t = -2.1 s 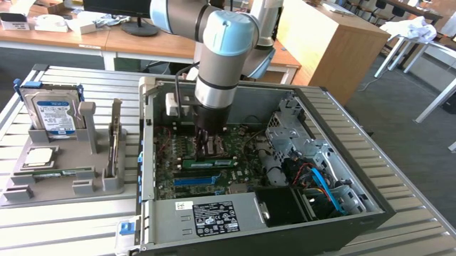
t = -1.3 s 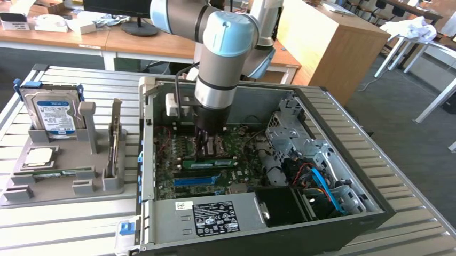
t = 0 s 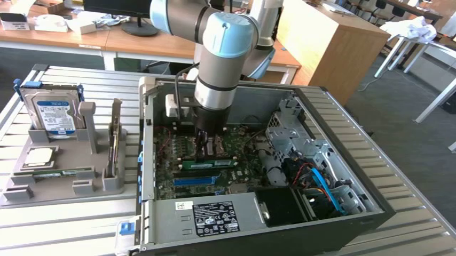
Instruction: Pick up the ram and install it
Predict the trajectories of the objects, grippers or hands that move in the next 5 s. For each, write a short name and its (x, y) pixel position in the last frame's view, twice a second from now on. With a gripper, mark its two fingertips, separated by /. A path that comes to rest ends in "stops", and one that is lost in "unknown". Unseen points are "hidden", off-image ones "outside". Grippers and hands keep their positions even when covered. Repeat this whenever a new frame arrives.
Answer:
gripper: (199, 162)/(199, 162) (199, 162)/(199, 162) (199, 162)/(199, 162) (200, 160)/(200, 160) (201, 155)/(201, 155) (202, 150)/(202, 150) (203, 143)/(203, 143) (205, 138)/(205, 138) (206, 132)/(206, 132) (207, 127)/(207, 128) (207, 126)/(207, 126)

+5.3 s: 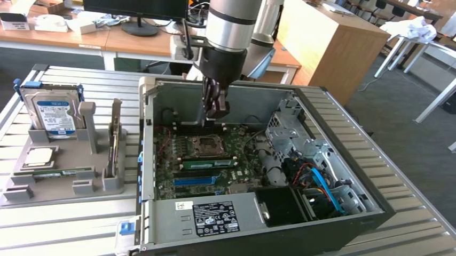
gripper: (208, 126)/(208, 126) (212, 126)/(212, 126) (217, 126)/(217, 126) (221, 126)/(221, 126) (225, 126)/(225, 126) stops

